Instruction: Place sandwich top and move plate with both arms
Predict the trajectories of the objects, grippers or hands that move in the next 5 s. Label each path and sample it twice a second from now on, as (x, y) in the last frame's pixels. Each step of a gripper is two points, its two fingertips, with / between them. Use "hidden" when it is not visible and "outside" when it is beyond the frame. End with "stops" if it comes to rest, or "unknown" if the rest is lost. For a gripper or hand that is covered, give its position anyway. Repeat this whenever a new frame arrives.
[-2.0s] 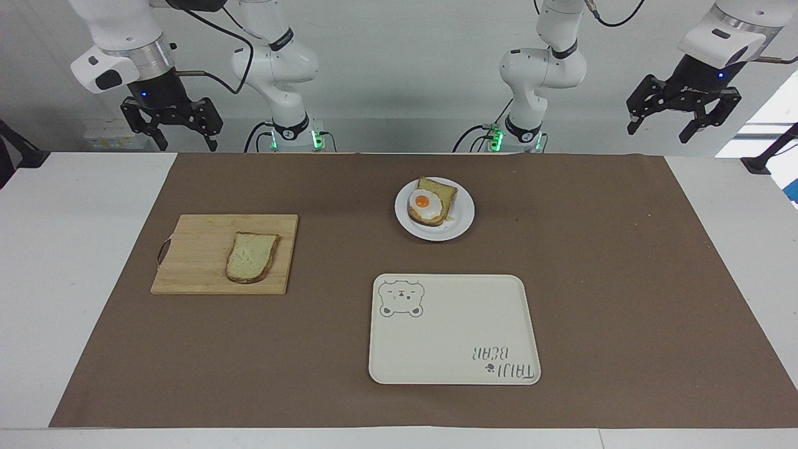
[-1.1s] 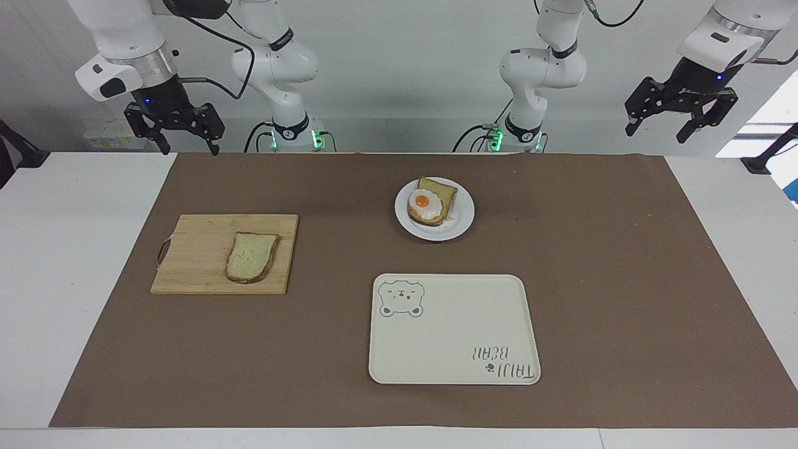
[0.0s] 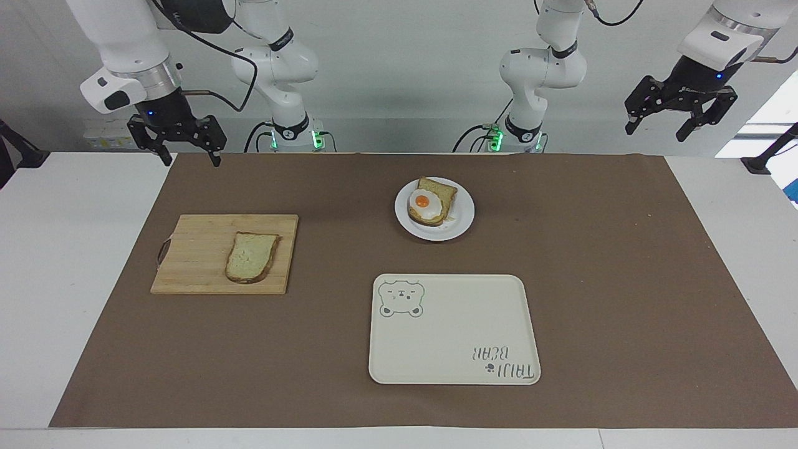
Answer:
plain bread slice: (252, 257) (252, 257) (252, 257) (252, 257) (252, 257) (253, 257) (255, 256) (276, 242) (346, 223) (415, 203) (423, 193)
robot's right gripper: (172, 178)/(217, 178) (179, 232)/(219, 231) (185, 259)/(222, 258) (210, 262)/(243, 260) (219, 264)/(247, 262) (228, 264)/(236, 264) (233, 258)/(235, 258) (260, 243)/(262, 243) (323, 227)/(325, 227) (394, 205)/(395, 205) (408, 195)/(409, 195)

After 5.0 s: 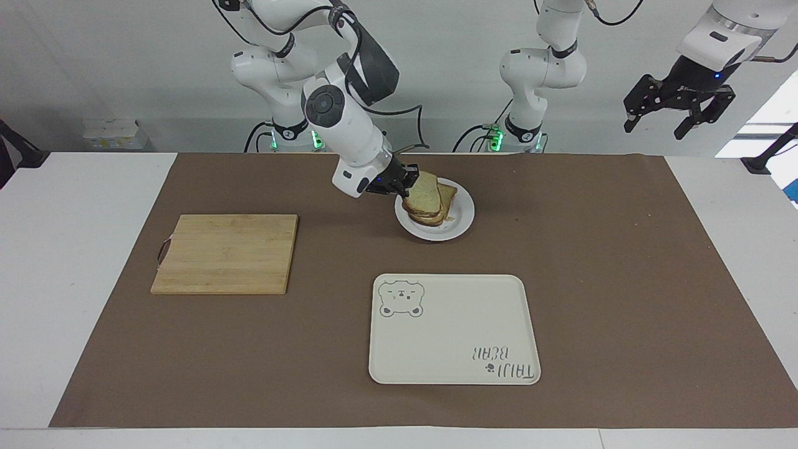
plain bread slice: (423, 193) (423, 193) (440, 195) (442, 202) (440, 207) stops
robot's left gripper: (632, 128)/(678, 134) (631, 128)/(678, 133) (631, 128)/(678, 133) (631, 127)/(677, 133) (625, 125)/(671, 131) (624, 124)/(670, 131) (610, 125)/(653, 134) (562, 153)/(592, 168) (524, 174)/(544, 190) (498, 190)/(510, 207) (476, 196)/(486, 215)
robot's right gripper: (406, 194)/(408, 194) (426, 201)/(428, 201) (425, 199)/(426, 199) (426, 206)/(427, 206) (425, 209)/(428, 208) (394, 218)/(420, 210) (335, 217)/(373, 208) (261, 218)/(304, 215) (233, 172)/(279, 174) (183, 140)/(229, 146) (160, 130)/(205, 137)

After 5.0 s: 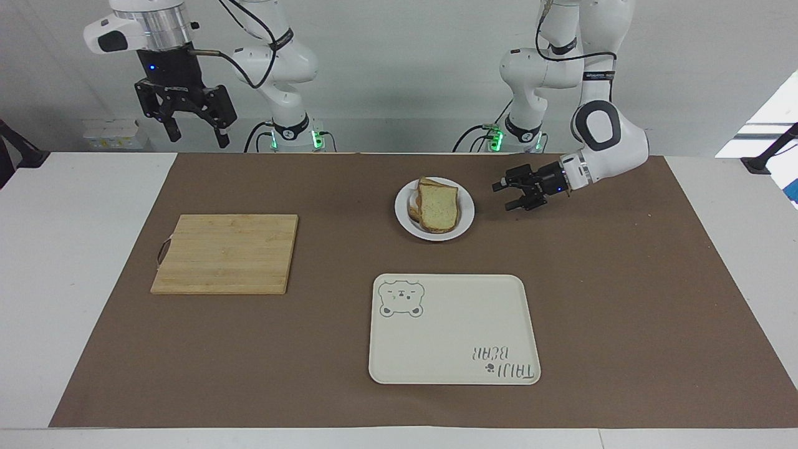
plain bread slice: (438, 208) (438, 208) (437, 207) (445, 201) (453, 204) (469, 245) (477, 282) (473, 317) (477, 329) stops
white round plate: (434, 208) (434, 208) (433, 208) (439, 206) (447, 209) (464, 251) (473, 290) (471, 326) (472, 337) stops
toast slice with egg: (431, 202) (431, 202) (430, 202) (435, 198) (442, 200) (457, 241) (464, 279) (461, 313) (463, 322) stops
robot's left gripper: (476, 196)/(486, 215) (462, 198)/(470, 215) (460, 205)/(463, 210) (467, 208)/(468, 209) (481, 216)/(482, 217) (496, 248)/(497, 249) (512, 290)/(513, 290) (505, 318)/(506, 318) (515, 319)/(523, 323) (558, 283)/(586, 299) (607, 217)/(650, 231)
robot's right gripper: (161, 130)/(206, 137) (171, 144)/(215, 151) stops

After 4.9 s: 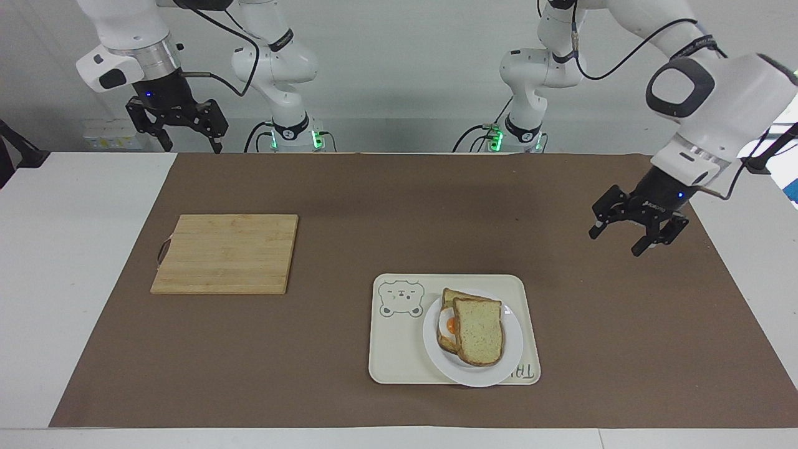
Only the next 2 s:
robot's left gripper: (597, 235)/(636, 251) (635, 161)/(684, 171) (641, 125)/(690, 132) (634, 125)/(681, 130) (636, 125)/(682, 130)

